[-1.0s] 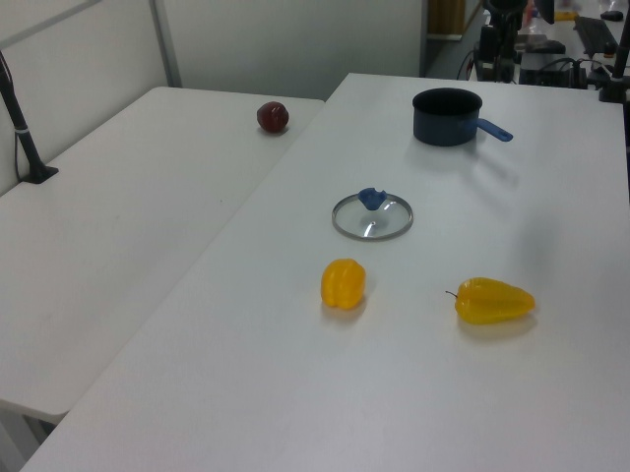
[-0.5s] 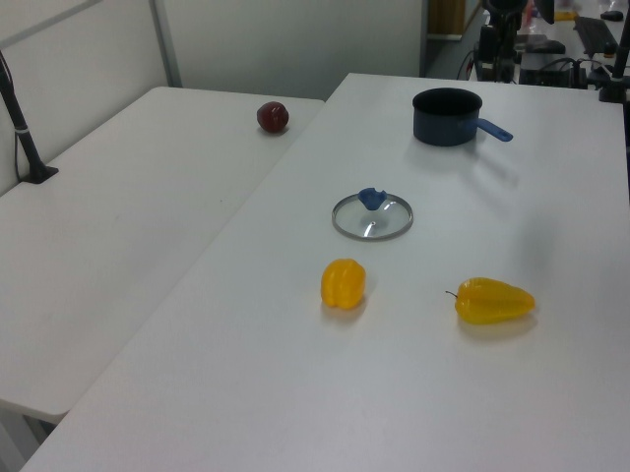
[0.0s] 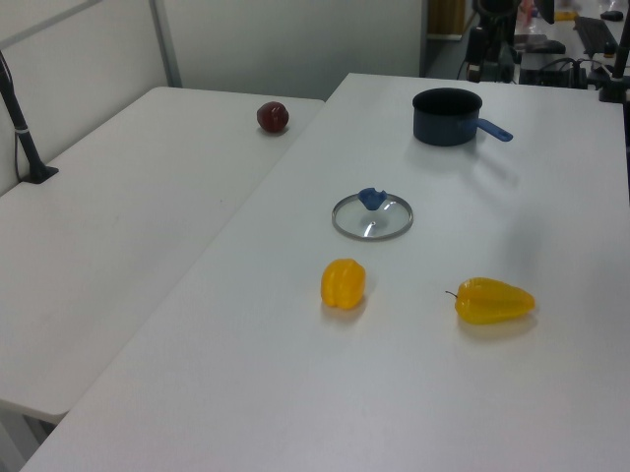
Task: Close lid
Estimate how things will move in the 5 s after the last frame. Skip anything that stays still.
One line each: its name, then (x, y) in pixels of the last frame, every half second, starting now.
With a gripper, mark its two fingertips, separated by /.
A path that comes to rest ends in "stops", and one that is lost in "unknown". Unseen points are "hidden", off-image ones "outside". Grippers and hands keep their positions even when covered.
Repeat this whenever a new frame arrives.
glass lid with blue knob: (372, 214) (372, 214) (372, 214) (372, 214) (372, 214) (373, 214) (373, 213) (378, 207) (387, 161) (409, 101) (442, 70)
gripper: (491, 61)/(474, 81) (438, 96)/(421, 113) (397, 140)/(381, 159) (380, 178)/(366, 199) (378, 186)/(363, 205) (375, 189)/(362, 206) (375, 191)/(363, 207) (380, 193)/(370, 207) (391, 140)/(380, 152) (416, 81)/(401, 91) (452, 53)/(435, 59)

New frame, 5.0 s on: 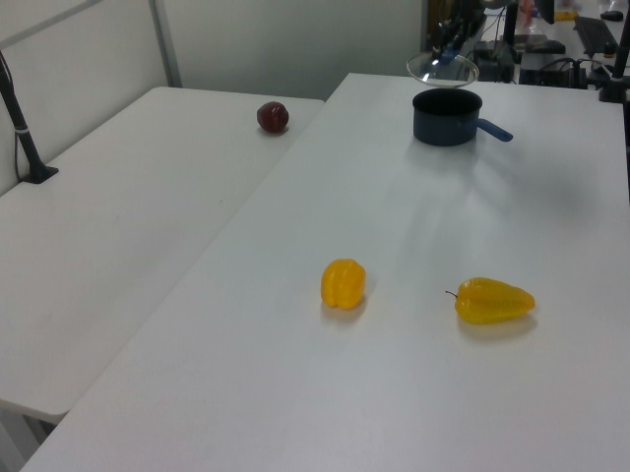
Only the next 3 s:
glass lid with blue knob: (443, 69) (449, 88) (446, 98) stops
gripper: (453, 53)/(435, 59) (459, 72)/(443, 78) (455, 83)/(438, 90) (459, 81)/(435, 91) (457, 63)/(432, 75) (454, 57)/(433, 75) (468, 66)/(453, 88)

